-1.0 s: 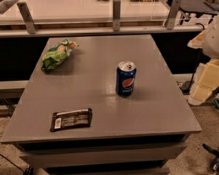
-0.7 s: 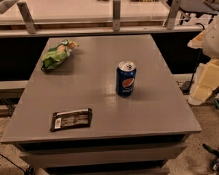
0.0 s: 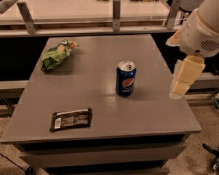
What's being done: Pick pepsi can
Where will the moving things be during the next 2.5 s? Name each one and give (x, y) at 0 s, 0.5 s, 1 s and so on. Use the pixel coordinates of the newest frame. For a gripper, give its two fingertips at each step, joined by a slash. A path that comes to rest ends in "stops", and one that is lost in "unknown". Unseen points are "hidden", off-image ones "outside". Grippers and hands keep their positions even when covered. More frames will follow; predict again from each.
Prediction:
robot gripper: (174, 97)/(167, 43) (156, 93)/(149, 46) (138, 90)/(131, 49) (126, 87)/(120, 54) (126, 84)/(121, 64) (128, 81)/(123, 60)

